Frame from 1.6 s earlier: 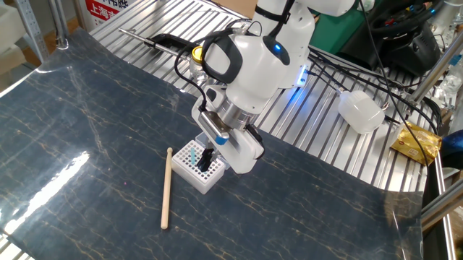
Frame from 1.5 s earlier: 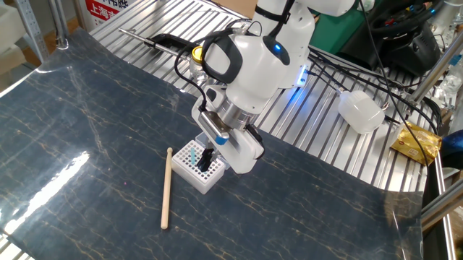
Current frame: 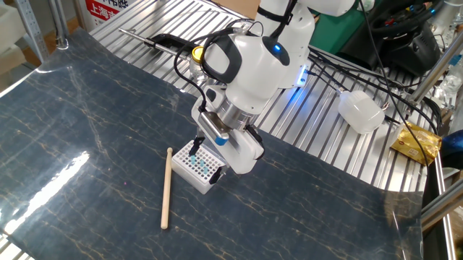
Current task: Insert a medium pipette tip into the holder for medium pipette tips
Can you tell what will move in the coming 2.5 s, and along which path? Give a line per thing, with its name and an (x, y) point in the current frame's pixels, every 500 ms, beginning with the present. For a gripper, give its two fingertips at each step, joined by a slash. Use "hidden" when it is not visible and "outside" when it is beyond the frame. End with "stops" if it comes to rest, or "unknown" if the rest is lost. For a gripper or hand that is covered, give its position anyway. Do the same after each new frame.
gripper: (195, 159)/(210, 180) (196, 153)/(214, 178) (201, 140)/(221, 165) (203, 133)/(224, 158) (205, 127)/(227, 150) (205, 122)/(228, 145)

